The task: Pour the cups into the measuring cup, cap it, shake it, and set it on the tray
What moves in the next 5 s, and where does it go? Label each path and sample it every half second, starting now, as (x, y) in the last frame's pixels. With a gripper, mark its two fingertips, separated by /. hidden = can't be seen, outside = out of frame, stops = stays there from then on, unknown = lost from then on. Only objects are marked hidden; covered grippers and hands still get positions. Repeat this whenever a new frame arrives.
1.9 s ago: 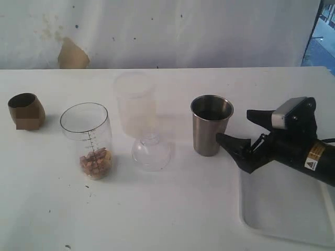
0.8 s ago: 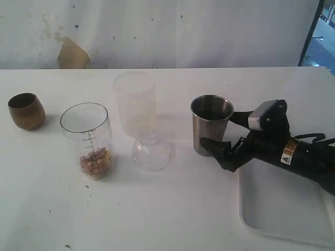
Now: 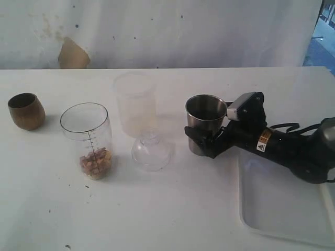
stainless steel cup: (205, 124) (205, 124) (205, 123) (205, 122) (195, 103) (184, 82) (149, 59) (111, 53) (102, 64) (112, 62) (112, 69)
robot's right gripper: (185, 129)/(211, 107) (179, 130)/(205, 107) (182, 126)/(205, 106) (184, 124)/(204, 107) (183, 124)/(202, 106) (179, 85)/(200, 68) (124, 64)/(149, 41) (87, 58)/(113, 35) (80, 79)/(99, 49) (93, 72)/(112, 43) (93, 91)/(104, 55)

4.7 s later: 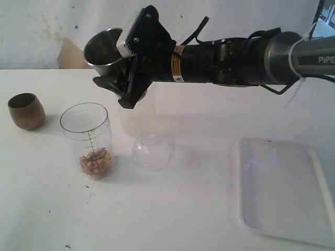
stainless steel cup: (114, 64) (110, 72) (107, 79) (106, 81) (106, 83) (105, 80) (105, 76) (106, 75) (100, 70) stops
robot's right gripper: (93, 81)/(109, 49) (94, 93)/(104, 55) (95, 103)/(101, 66) (97, 109)/(102, 71) (99, 109)/(100, 70) (94, 104)/(96, 64) (100, 98)/(102, 59) (100, 100)/(101, 61) (97, 93)/(98, 53) (99, 93)/(96, 53) (97, 94)/(92, 54)

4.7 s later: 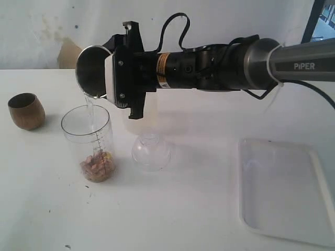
stainless steel cup: (100, 71) (100, 72) (99, 73) (98, 71) (98, 66) (98, 61) (137, 53) (202, 44) (214, 68) (213, 100) (211, 104)
robot's right gripper: (99, 93)/(95, 53) (98, 94)/(92, 54) (98, 94)/(91, 54) (98, 94)/(91, 55) (99, 94)/(91, 55) (93, 94)/(96, 54) (102, 38)/(124, 8) (179, 24)/(205, 10) (189, 80)/(210, 67) (193, 97)/(215, 86) (192, 101)/(213, 90)

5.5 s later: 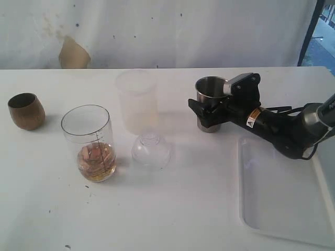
robot's right gripper: (189, 101)/(215, 86) (188, 103)/(214, 88) (187, 105)/(212, 89) (195, 104)/(225, 93) (193, 107)/(221, 93) (197, 110)/(227, 95) (203, 119)/(235, 106) (210, 99)/(248, 86) (144, 81)/(184, 36) (207, 130)/(259, 98) (192, 149)/(208, 138)

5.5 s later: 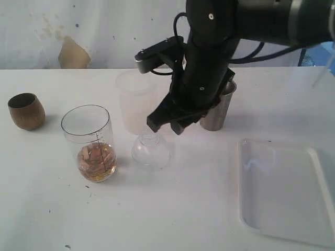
clear dome lid: (151, 151) (151, 151) (151, 151) (152, 151) (156, 141) (141, 120) (95, 103) (85, 96) (85, 93) (82, 90) (92, 69)
robot's right gripper: (177, 131)/(192, 119) (147, 132)/(168, 118) (140, 139)/(162, 124) (142, 146)/(162, 132) (148, 144)/(164, 132) (131, 89)/(152, 77) (75, 88)/(98, 75) (77, 95)/(98, 83) (76, 90)/(98, 78) (69, 83)/(93, 72) (73, 21)/(99, 8)

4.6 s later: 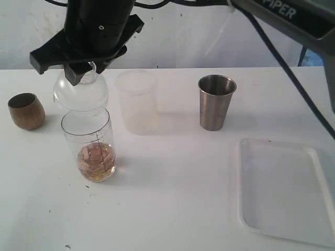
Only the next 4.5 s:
clear measuring cup: (90, 143) (90, 143) (90, 143) (90, 143) (90, 143) (90, 143) (91, 143) (95, 143) (115, 138) (146, 156)
clear dome lid: (81, 90) (95, 64) (109, 38) (122, 11) (134, 8) (135, 8) (134, 8) (134, 9) (137, 7) hidden
robot's left gripper: outside outside outside outside outside (35, 97)/(58, 97) (60, 116)/(82, 119) (79, 129)/(81, 129) (100, 125)/(101, 125) (131, 140)/(133, 141)
robot's right gripper: (70, 82)/(93, 71) (72, 13)/outside (78, 26)/(104, 12) outside outside outside outside outside outside outside

